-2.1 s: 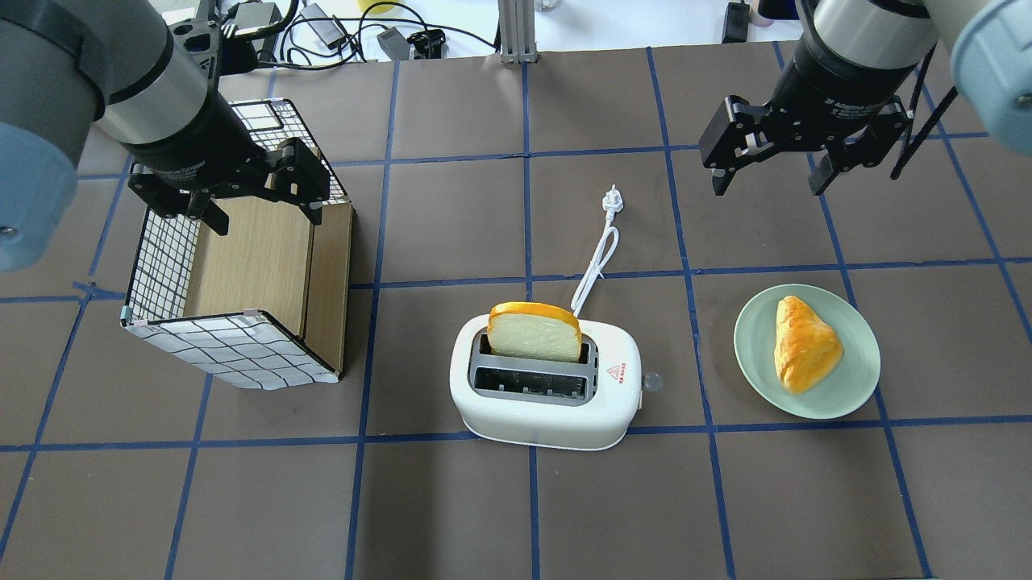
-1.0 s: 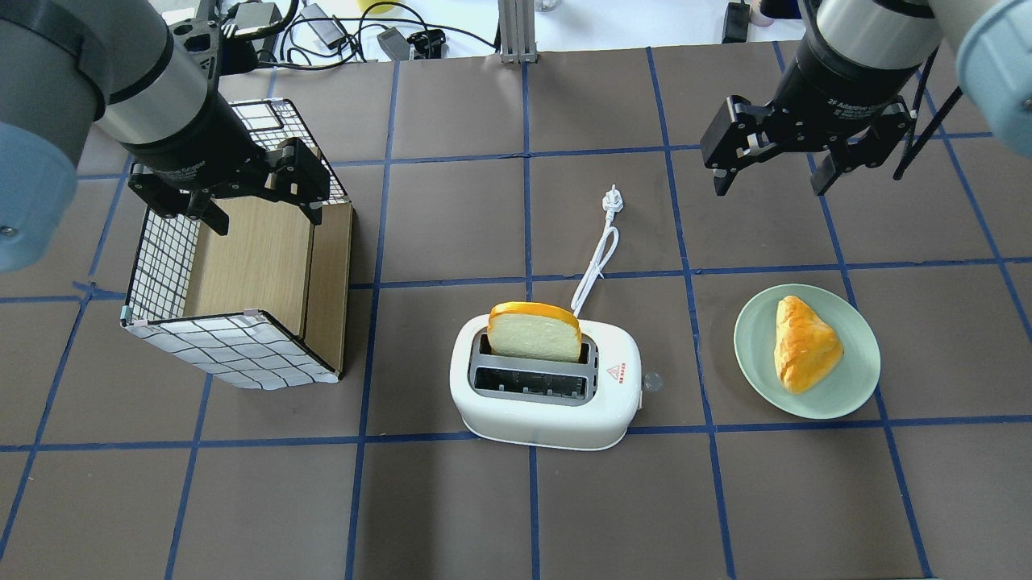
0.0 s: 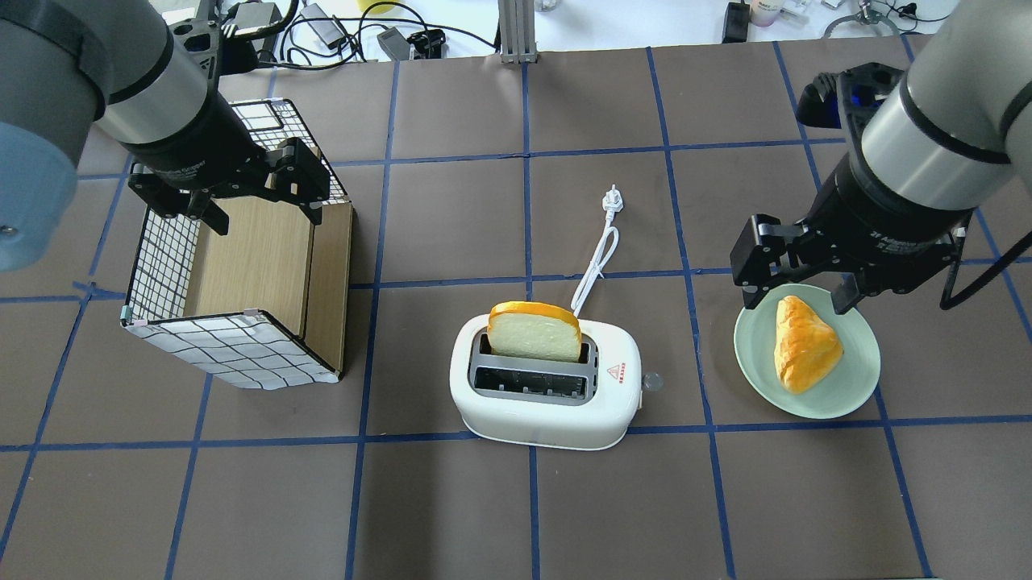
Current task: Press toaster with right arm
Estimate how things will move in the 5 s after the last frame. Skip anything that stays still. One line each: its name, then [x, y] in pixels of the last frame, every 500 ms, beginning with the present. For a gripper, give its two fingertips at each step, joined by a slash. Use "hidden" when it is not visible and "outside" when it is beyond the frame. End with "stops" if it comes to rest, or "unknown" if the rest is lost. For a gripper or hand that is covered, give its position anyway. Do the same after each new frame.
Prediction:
robot's right gripper: [749, 298]/[834, 303] [747, 326]/[790, 330] [726, 340]/[727, 340] [692, 359]/[693, 359] [669, 367]/[670, 367] [658, 372]/[658, 372] [661, 371]/[661, 371] [652, 372]/[653, 372] [652, 376]/[652, 377] [650, 393]/[650, 393] [649, 396]/[649, 396]

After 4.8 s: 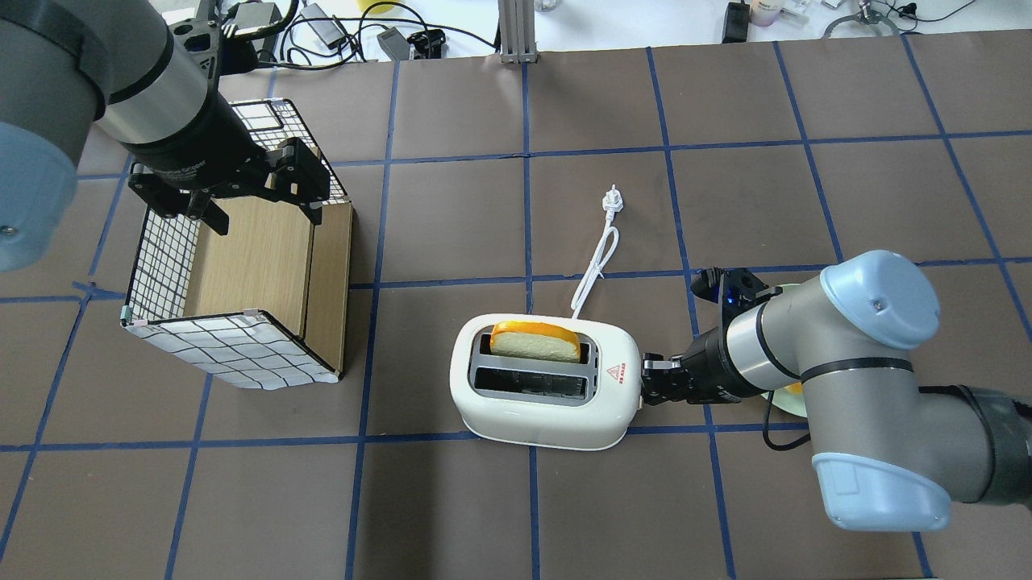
robot's right gripper: [649, 396]/[649, 396] [648, 394]/[648, 395] [648, 394]/[648, 394] [664, 376]/[665, 377] [677, 346]/[677, 346] [701, 313]/[702, 313] [756, 277]/[760, 277] [758, 219]/[819, 216] [743, 148]/[830, 138] [757, 139]/[845, 118] [760, 151]/[846, 130]

